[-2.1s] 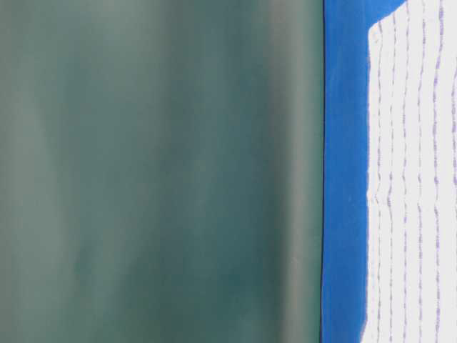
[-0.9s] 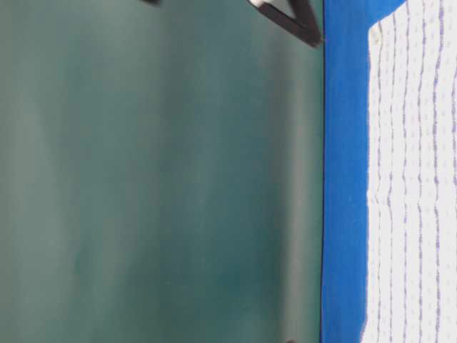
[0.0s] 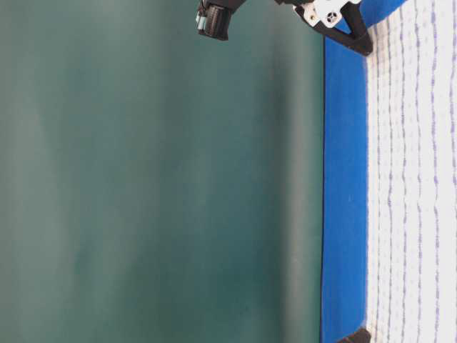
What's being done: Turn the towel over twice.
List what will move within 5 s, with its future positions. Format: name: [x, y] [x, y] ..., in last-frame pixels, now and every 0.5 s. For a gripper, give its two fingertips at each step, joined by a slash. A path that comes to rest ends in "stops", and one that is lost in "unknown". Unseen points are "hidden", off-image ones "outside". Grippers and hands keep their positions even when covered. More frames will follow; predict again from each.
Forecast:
white towel with blue stripes: [418, 179] [401, 185] [349, 192] [294, 192] [301, 188] [308, 184] [342, 182] [393, 181] [421, 181] stops
right gripper: [370, 53]/[368, 51] [345, 51]/[343, 49] [260, 57]/[259, 55] [184, 65]/[183, 62] [186, 45]/[185, 41] [188, 25]/[186, 21] outside outside outside outside outside
left gripper: [364, 330]/[369, 335] [316, 322]/[319, 326] [216, 310]/[219, 313] [163, 313]/[166, 317] outside outside outside outside outside outside outside

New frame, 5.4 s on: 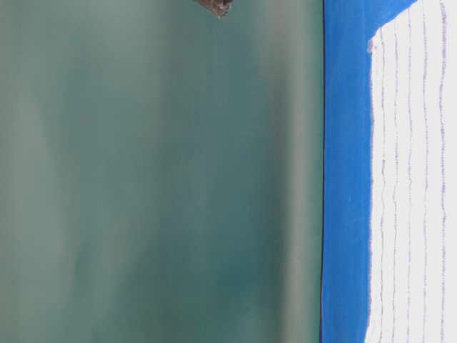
white towel with blue stripes: [421, 182] [421, 182] [421, 182] [421, 182] [420, 182] [401, 185] [348, 193] [282, 200] [235, 209] [264, 201] [329, 186]
right gripper: [222, 16]/[228, 9] [281, 34]/[287, 28] [333, 49]/[338, 44] [360, 55]/[364, 50] [371, 57]/[374, 53] [339, 57]/[340, 54] [257, 66]/[258, 62] [173, 78]/[175, 75] [127, 72]/[129, 68] [141, 65]/[144, 61] [221, 23]/[223, 19]
left gripper: outside outside outside [372, 324]/[378, 331] [370, 325]/[375, 330] [320, 318]/[324, 322] [231, 308]/[234, 311] [159, 305]/[163, 309] [102, 318]/[107, 320] [151, 333]/[155, 336] outside

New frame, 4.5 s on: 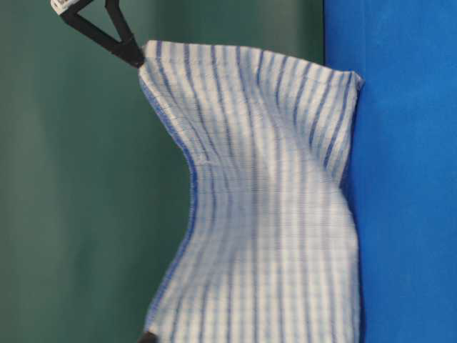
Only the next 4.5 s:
white towel with blue stripes: [263, 202] [328, 186] [391, 187] [404, 189] [412, 188] stops
right gripper: [140, 66]/[142, 62] [220, 23]/[223, 19] outside outside outside [253, 16]/[258, 6] [218, 13]/[224, 5] outside outside outside

